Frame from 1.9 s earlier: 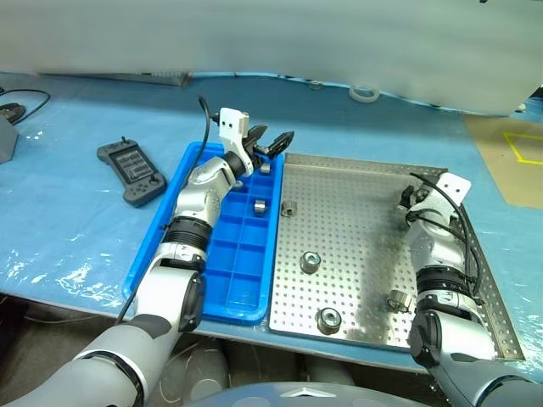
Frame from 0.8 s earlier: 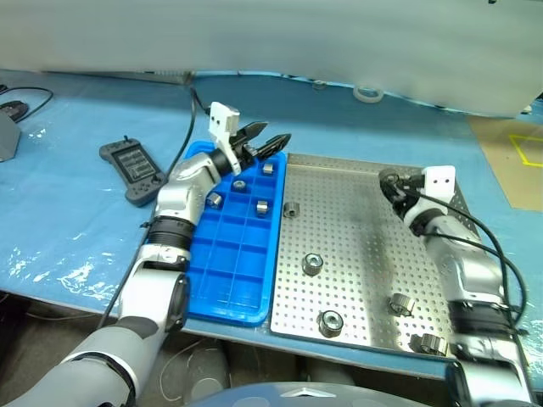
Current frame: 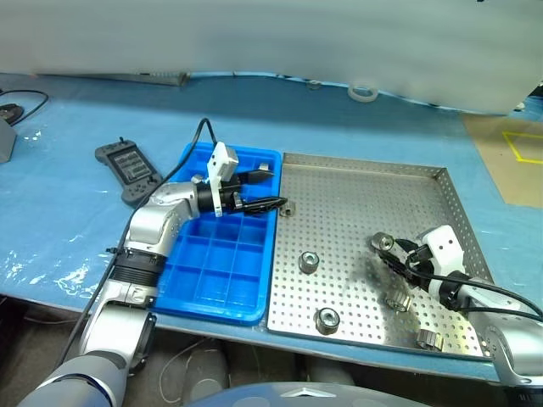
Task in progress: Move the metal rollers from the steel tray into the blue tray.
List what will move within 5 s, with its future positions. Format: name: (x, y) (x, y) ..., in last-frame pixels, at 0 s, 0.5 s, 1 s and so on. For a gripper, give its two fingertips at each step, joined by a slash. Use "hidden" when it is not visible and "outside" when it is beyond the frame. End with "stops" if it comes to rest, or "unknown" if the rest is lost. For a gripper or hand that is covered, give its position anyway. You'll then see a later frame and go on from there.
metal roller: (382, 242) (374, 233) (376, 232) (376, 231) (367, 227) (358, 223) (353, 221) hidden (389, 243) hidden hidden
metal roller: (309, 262) (309, 261) (310, 263) (307, 261) (303, 259) (297, 256) (292, 248) (254, 195) (212, 196) (189, 207) (189, 211)
metal roller: (287, 209) (287, 208) (288, 208) (286, 208) hidden hidden hidden (281, 209) (296, 210) (302, 211) (301, 210)
metal roller: (398, 300) (397, 299) (399, 301) (395, 298) (388, 295) (381, 290) (376, 286) (389, 294) (404, 308) (409, 313) (407, 313)
metal roller: (327, 321) (327, 319) (329, 321) (327, 318) (323, 317) (318, 315) (313, 313) (321, 318) (332, 324) stops
left gripper: (274, 174)/(288, 200) (275, 174)/(285, 204) (310, 182)/(308, 212) (320, 231)/(303, 261) (319, 250)/(304, 279) (313, 253)/(303, 275) (308, 249)/(304, 265) (268, 187)/(270, 205) (223, 185)/(230, 200) (197, 197)/(208, 208) (202, 188)/(215, 207)
right gripper: (376, 248)/(395, 240) (380, 240)/(402, 227) (368, 215)/(392, 197) (364, 243)/(390, 227) (362, 256)/(391, 242) (360, 257)/(389, 242) (356, 253)/(385, 237) (310, 226)/(331, 202) (289, 223)/(301, 196) (284, 228)/(293, 200) (287, 225)/(297, 198)

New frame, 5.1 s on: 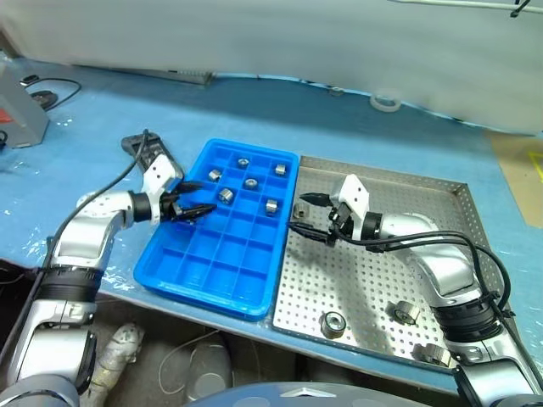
metal roller: hidden (373, 236) (366, 228) (366, 226) (361, 226) (360, 225) (369, 229) (380, 237) (385, 242) hidden hidden
metal roller: (190, 211) hidden hidden hidden (161, 222) (160, 222) (169, 221) (181, 218) hidden (193, 210) (194, 209)
metal roller: (300, 210) (289, 209) (279, 208) (277, 209) (275, 209) (273, 209) (263, 178) (229, 187) (191, 210) (163, 242) (172, 265)
metal roller: (406, 313) (397, 304) (389, 295) (389, 293) (386, 292) (385, 290) (393, 296) (404, 306) (406, 312) stops
metal roller: (333, 325) (327, 322) (322, 317) (322, 317) (320, 315) (319, 315) (324, 319) (332, 324) stops
left gripper: (204, 185)/(217, 206) (304, 170)/(312, 193) (290, 175)/(289, 199) (284, 200)/(279, 225) (281, 203)/(275, 226) (279, 203)/(273, 220) (268, 172)/(270, 188) (232, 179)/(240, 194) (193, 201)/(205, 212) (168, 233)/(178, 246) (165, 237)/(180, 256)
right gripper: (288, 224)/(299, 197) (327, 205)/(351, 187) (336, 221)/(364, 206) (329, 222)/(356, 207) (331, 225)/(358, 209) (327, 223)/(352, 205) (308, 207)/(329, 185) (283, 213)/(295, 183) (271, 220)/(277, 189) (260, 237)/(262, 204) (263, 237)/(265, 206)

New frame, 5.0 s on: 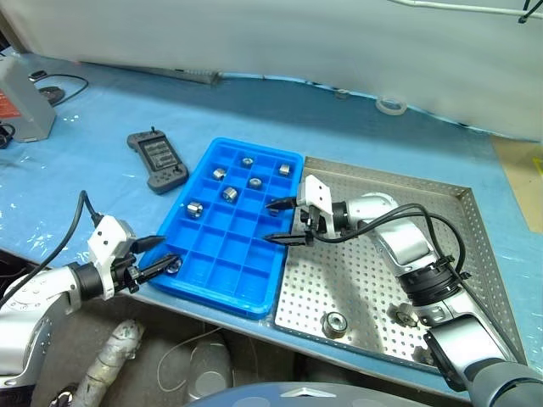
metal roller: hidden hidden (380, 239) (348, 219) (312, 206) (309, 205) (304, 210) (301, 209) (300, 186) (238, 177) (211, 219)
metal roller: (194, 209) (196, 209) hidden (148, 233) (109, 265) (106, 270) (105, 270) (102, 272) (107, 268) (181, 221) (215, 206)
metal roller: (172, 265) (177, 259) hidden (137, 293) (107, 330) hidden hidden hidden hidden (166, 280) (195, 256)
metal roller: (407, 315) (407, 313) (403, 309) (373, 281) (344, 263) (342, 259) (342, 259) (339, 258) (344, 259) (407, 302) (422, 322)
metal roller: (335, 325) (334, 324) (332, 322) (311, 309) (293, 304) (292, 303) (292, 303) (290, 303) (294, 303) (337, 322) (354, 330)
left gripper: (165, 237)/(180, 256) (207, 201)/(220, 219) (292, 168)/(300, 187) (339, 203)/(350, 225) (327, 193)/(341, 207) (320, 197)/(332, 205) (312, 202)/(318, 212) (310, 201)/(316, 210) (310, 181)/(319, 194) (246, 166)/(254, 182) (217, 208)/(229, 222)
right gripper: (263, 237)/(265, 206) (286, 229)/(295, 201) (327, 209)/(350, 190) (376, 230)/(411, 219) (381, 237)/(420, 226) (375, 237)/(412, 226) (372, 240)/(409, 229) (370, 236)/(406, 225) (356, 220)/(387, 200) (291, 200)/(307, 174) (271, 206)/(281, 178)

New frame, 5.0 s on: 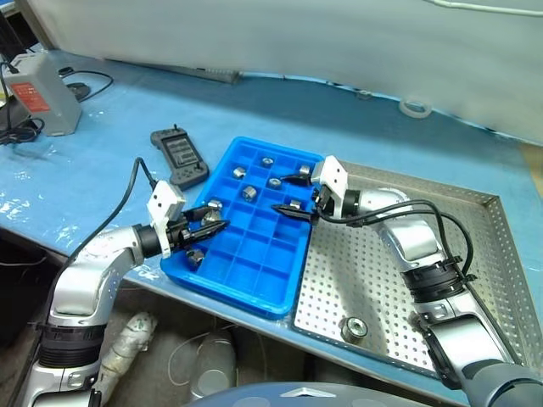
metal roller: (211, 219) (210, 232) (212, 241) (207, 247) (176, 265) hidden (152, 287) hidden hidden hidden (198, 259)
metal roller: (215, 206) hidden hidden hidden (150, 232) (104, 268) hidden (153, 235) (167, 226) (172, 225) (176, 223)
metal roller: (195, 256) (186, 258) (178, 260) hidden (138, 292) (103, 335) hidden (136, 305) hidden hidden hidden
metal roller: (422, 322) (415, 319) (411, 315) (405, 309) (376, 285) (341, 265) (361, 276) (379, 287) (389, 296) (396, 300) hidden
metal roller: (354, 330) (345, 328) (337, 326) (332, 323) (312, 314) (288, 308) (304, 312) (315, 316) (322, 319) (327, 321) (328, 321)
left gripper: (217, 208)/(229, 222) (223, 205)/(233, 224) (231, 195)/(241, 217) (294, 188)/(303, 215) (358, 228)/(362, 259) (321, 209)/(320, 242) (270, 247)/(276, 282) (262, 239)/(277, 268) (288, 221)/(301, 251) (290, 215)/(302, 244) (284, 209)/(297, 237)
right gripper: (271, 206)/(281, 178) (280, 210)/(291, 182) (290, 208)/(303, 180) (320, 214)/(339, 189) (393, 248)/(428, 231) (406, 297)/(442, 278) (385, 299)/(411, 271) (368, 287)/(389, 259) (378, 277)/(397, 253) (395, 295)/(409, 265) (389, 310)/(400, 282)

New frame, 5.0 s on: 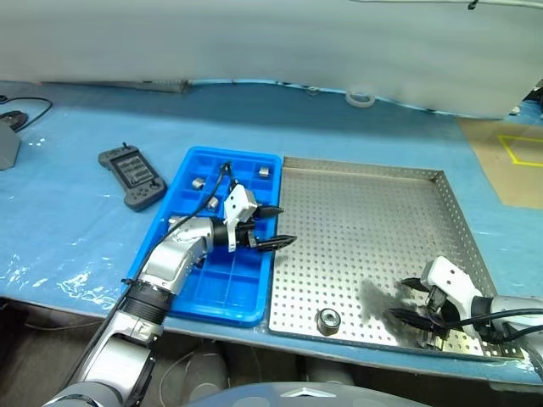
metal roller: (198, 259) hidden hidden hidden hidden hidden hidden hidden (199, 257) (212, 251) (226, 244)
metal roller: (176, 223) (177, 222) (176, 224) (173, 226) (171, 226) (171, 226) (173, 226) (170, 226) hidden hidden (216, 205)
metal roller: hidden hidden hidden (156, 284) (156, 284) (156, 284) hidden hidden (162, 279) (175, 269) (189, 258)
metal roller: hidden hidden hidden (479, 301) (479, 301) (478, 302) (478, 309) (459, 284) (367, 213) (323, 218) (280, 223)
metal roller: (328, 321) (329, 322) (329, 322) (327, 320) (326, 320) (326, 320) (328, 321) (325, 319) (330, 323) (338, 329) (346, 334)
left gripper: (284, 209)/(297, 237) (285, 215)/(300, 242) (291, 218)/(306, 245) (297, 220)/(312, 247) (299, 220)/(314, 247) (297, 218)/(313, 245) (293, 217)/(309, 243) (284, 209)/(301, 234) (243, 169)/(258, 189) (211, 174)/(231, 192) (178, 179)/(205, 194)
right gripper: (389, 310)/(400, 282) (411, 291)/(429, 266) (438, 293)/(461, 267) (460, 303)/(487, 272) (471, 311)/(489, 277) (473, 322)/(477, 285) (462, 321)/(469, 294) (444, 291)/(448, 272) (353, 218)/(359, 203) (313, 224)/(317, 206) (273, 229)/(275, 208)

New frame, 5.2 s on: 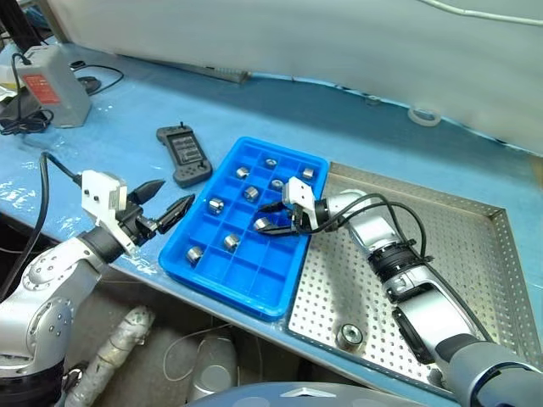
metal roller: (232, 242) (216, 246) (199, 252) (200, 252) (208, 249) (210, 248) (210, 248) (210, 248) (210, 248) (211, 247) (216, 246)
metal roller: (194, 254) hidden hidden hidden (170, 267) (172, 266) (172, 266) (172, 266) (172, 266) (173, 265) (178, 262)
metal roller: (262, 225) hidden hidden (232, 228) (241, 226) (243, 226) (243, 226) (243, 226) (243, 226) (244, 225) (249, 225)
metal roller: (350, 337) (338, 330) (327, 322) (326, 322) (329, 325) (326, 328) (322, 326) (322, 327) (322, 328) stops
left gripper: (165, 181)/(194, 195) (205, 178)/(229, 195) (248, 180)/(266, 200) (251, 193)/(268, 213) (234, 199)/(253, 218) (229, 197)/(248, 215) (227, 197)/(247, 216) (226, 199)/(245, 217) (225, 201)/(244, 219) (228, 203)/(247, 220) (243, 200)/(259, 220)
right gripper: (257, 231)/(259, 209) (287, 245)/(290, 240) (329, 258)/(336, 282) (335, 278)/(349, 312) (319, 292)/(339, 324) (312, 298)/(335, 327) (309, 307)/(334, 336) (316, 310)/(340, 338) (316, 298)/(339, 328) (315, 280)/(333, 302) (320, 257)/(323, 236)

